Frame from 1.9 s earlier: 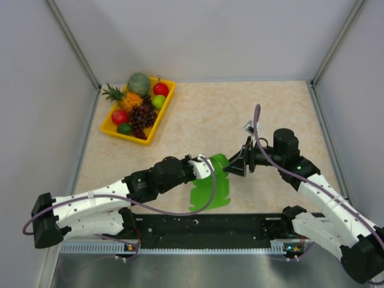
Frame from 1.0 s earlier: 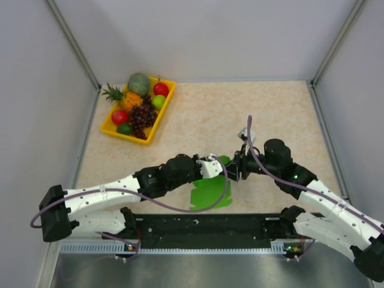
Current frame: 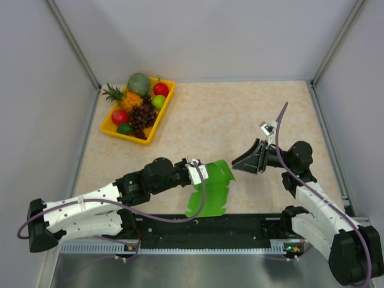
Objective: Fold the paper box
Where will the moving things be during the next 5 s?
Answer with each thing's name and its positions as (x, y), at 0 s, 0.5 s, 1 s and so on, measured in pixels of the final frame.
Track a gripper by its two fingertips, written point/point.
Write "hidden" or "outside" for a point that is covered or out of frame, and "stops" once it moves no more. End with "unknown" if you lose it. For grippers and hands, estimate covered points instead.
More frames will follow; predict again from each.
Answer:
green paper box: (211, 188) (209, 190) (206, 191) (209, 190) (211, 190) (212, 191) (216, 186) (221, 183) (219, 187) stops
robot's left gripper: (203, 165)/(203, 165) (204, 166)/(204, 166) (204, 167)/(204, 167) (204, 168)/(204, 168) (205, 168)/(205, 168) (206, 167)/(206, 167) (203, 160)/(203, 160) (210, 161)/(210, 161) (204, 166)/(204, 166) (207, 165)/(207, 165) (208, 164)/(208, 164)
robot's right gripper: (232, 165)/(232, 162) (227, 174)/(225, 170) (221, 177)/(221, 173) (219, 176)/(222, 172) (218, 177)/(223, 172) (219, 175)/(224, 171) (221, 168)/(227, 164) (224, 169)/(234, 162) (235, 169)/(239, 167) (232, 173)/(235, 172) (231, 170)/(234, 169)

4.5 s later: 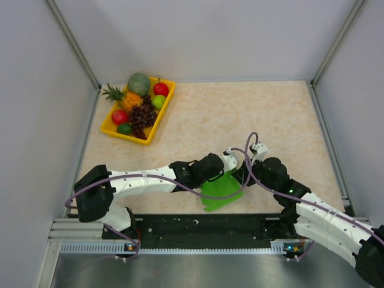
green paper box: (220, 187) (220, 187) (221, 187) (221, 187) (221, 188) (220, 191) (218, 192) (214, 194) (210, 194) (209, 194) (206, 193)
robot's left gripper: (207, 165)/(207, 165) (208, 164)/(208, 164) (208, 165)/(208, 165) (208, 164)/(208, 164) (209, 166)/(209, 166) (208, 169)/(208, 169) (207, 170)/(207, 170) (203, 172)/(203, 172) (201, 172)/(201, 172) (205, 174)/(205, 174) (205, 172)/(205, 172)
robot's right gripper: (232, 173)/(235, 172) (231, 170)/(234, 169) (231, 171)/(234, 170) (231, 173)/(234, 172) (231, 174)/(231, 174) (229, 175)/(229, 175) (225, 179)/(225, 178) (229, 172)/(236, 168) (230, 168)/(230, 166) (227, 175)/(225, 173) (221, 177)/(221, 174)

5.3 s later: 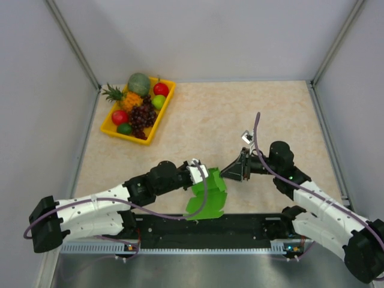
green paper box: (207, 194) (209, 195) (216, 196) (218, 195) (220, 193) (219, 191) (221, 191) (223, 193) (222, 193) (221, 190) (219, 189)
robot's left gripper: (204, 171)/(204, 171) (204, 173)/(204, 173) (208, 176)/(208, 176) (208, 178)/(209, 179) (212, 182)/(213, 183) (209, 181)/(211, 184) (192, 166)/(199, 174) (190, 168)/(199, 175) (204, 172)/(207, 176) (212, 174)/(213, 175) (212, 172)/(214, 173)
robot's right gripper: (219, 174)/(220, 172) (218, 175)/(221, 173) (221, 181)/(225, 179) (221, 182)/(223, 180) (221, 183)/(224, 182) (220, 182)/(220, 182) (222, 175)/(222, 175) (221, 173)/(221, 173) (219, 174)/(219, 174) (218, 170)/(218, 170) (218, 167)/(218, 167)

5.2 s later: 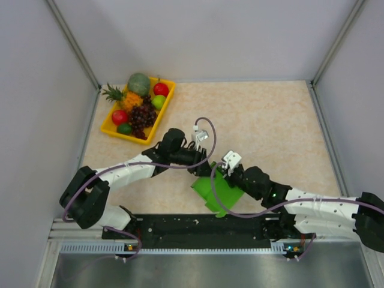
green paper box: (218, 188) (216, 188) (215, 187) (212, 188) (213, 188) (214, 188) (213, 184) (210, 178) (209, 174) (210, 171) (221, 168)
robot's left gripper: (212, 173)/(216, 175) (214, 177)/(215, 178) (211, 176)/(213, 178) (209, 174)/(211, 176) (211, 176)/(213, 178) (212, 176)/(214, 178) (211, 176)/(213, 178) (200, 169)/(203, 170) (201, 163)/(203, 164) (199, 163)/(207, 166) (187, 159)/(195, 164)
robot's right gripper: (218, 167)/(218, 167) (218, 164)/(218, 164) (216, 165)/(218, 163) (214, 161)/(214, 161) (216, 167)/(223, 162) (218, 175)/(226, 167) (218, 169)/(221, 166) (234, 155)/(253, 152) (215, 164)/(225, 167) (218, 163)/(218, 163) (226, 157)/(226, 157)

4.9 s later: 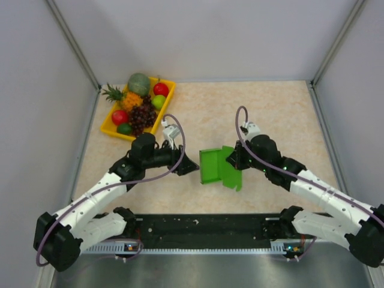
green paper box: (221, 167) (219, 167) (213, 164) (212, 163) (212, 163) (210, 162) (207, 165) (205, 167) (206, 166) (206, 165) (206, 162)
robot's left gripper: (191, 161)/(199, 166) (173, 161)/(181, 160) (182, 166)/(188, 165) (192, 133)/(199, 137) (197, 143)/(202, 150) (192, 147)/(199, 154) (189, 140)/(197, 147) (189, 152)/(194, 158) (189, 156)/(192, 159) (191, 155)/(191, 155) (191, 154)/(191, 154)
robot's right gripper: (227, 158)/(227, 158) (219, 157)/(219, 156) (214, 161)/(222, 152) (228, 171)/(240, 170) (227, 166)/(232, 166) (226, 158)/(226, 158) (220, 160)/(220, 160) (221, 158)/(221, 158) (222, 157)/(222, 157) (224, 157)/(225, 155) (226, 157)/(229, 153)

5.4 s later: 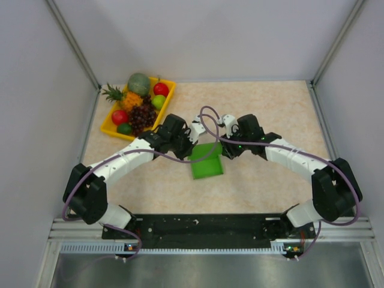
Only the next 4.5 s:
green paper box: (206, 160) (206, 160) (209, 154) (213, 151) (214, 152) (214, 156) stops
robot's left gripper: (191, 154)/(191, 154) (191, 154)/(191, 154) (194, 145)/(194, 145) (199, 141)/(199, 141) (201, 143)/(201, 143) (200, 148)/(200, 148) (201, 154)/(201, 154) stops
robot's right gripper: (223, 153)/(227, 148) (222, 149)/(222, 149) (224, 147)/(224, 147) (227, 143)/(227, 143) (229, 144)/(229, 144) (229, 150)/(229, 150) (229, 158)/(229, 158) (233, 162)/(244, 162) (232, 146)/(237, 147) (208, 151)/(208, 151)

